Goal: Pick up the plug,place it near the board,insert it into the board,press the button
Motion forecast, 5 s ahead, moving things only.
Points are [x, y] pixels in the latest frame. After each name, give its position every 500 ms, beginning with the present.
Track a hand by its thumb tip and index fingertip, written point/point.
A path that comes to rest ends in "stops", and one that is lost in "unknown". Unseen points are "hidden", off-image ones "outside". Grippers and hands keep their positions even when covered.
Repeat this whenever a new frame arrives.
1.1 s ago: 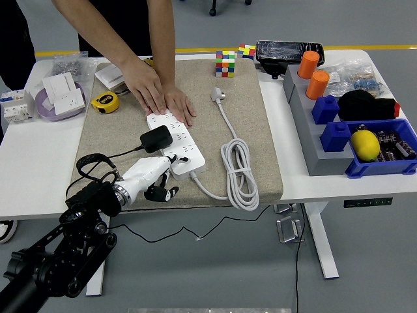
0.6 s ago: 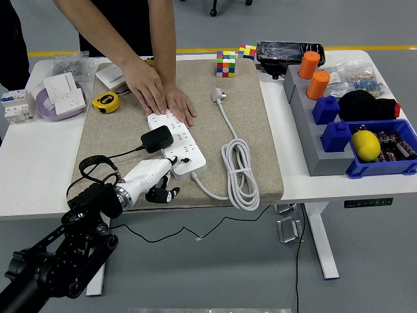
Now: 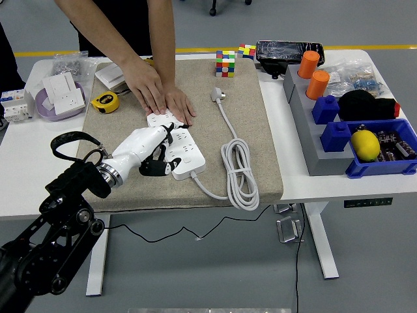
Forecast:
white and black robot hand: [180, 159]/[190, 126] [182, 123]/[186, 105] [183, 100]/[176, 80] [192, 125]/[179, 91] [177, 145]/[175, 108] [169, 146]/[166, 116] [166, 144]/[162, 123] [163, 145]/[158, 126] [163, 144]/[155, 127] [161, 144]/[152, 127] [159, 142]/[150, 126]
human hand on the left: [162, 95]/[164, 113] [162, 95]/[164, 112] [162, 95]/[163, 112] [162, 95]/[163, 112] [162, 95]/[164, 112] [163, 95]/[164, 112] [163, 95]/[164, 113] [163, 95]/[164, 113] [163, 95]/[163, 113] [163, 98]/[163, 114] [165, 107]/[163, 117]

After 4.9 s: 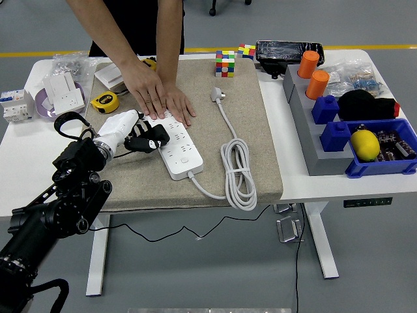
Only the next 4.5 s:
black power adapter plug: [154, 138] [150, 130] [121, 121] [118, 142] [123, 152] stops
white and black robot hand: [160, 143]/[150, 127] [156, 135]/[147, 119] [126, 128]/[115, 112] [124, 147]/[113, 132] [131, 154]/[120, 136] [131, 143]/[124, 117] [115, 96]/[118, 87] [45, 70]/[71, 69] [18, 72]/[53, 72] [48, 72]/[72, 70]
human hand on the left: [165, 107]/[163, 117] [166, 110]/[164, 117] [166, 110]/[164, 118] [166, 111]/[164, 118] [166, 111]/[164, 118] [166, 111]/[163, 118] [165, 110]/[162, 117] [165, 109]/[162, 115] [133, 35]/[136, 46] [108, 28]/[113, 32]
human hand on the right: [145, 108]/[181, 121] [145, 108]/[182, 121] [145, 108]/[182, 121] [145, 108]/[182, 121] [145, 108]/[182, 121] [145, 108]/[182, 121] [145, 108]/[181, 120] [145, 108]/[181, 120] [145, 109]/[186, 126] [176, 32]/[182, 35]

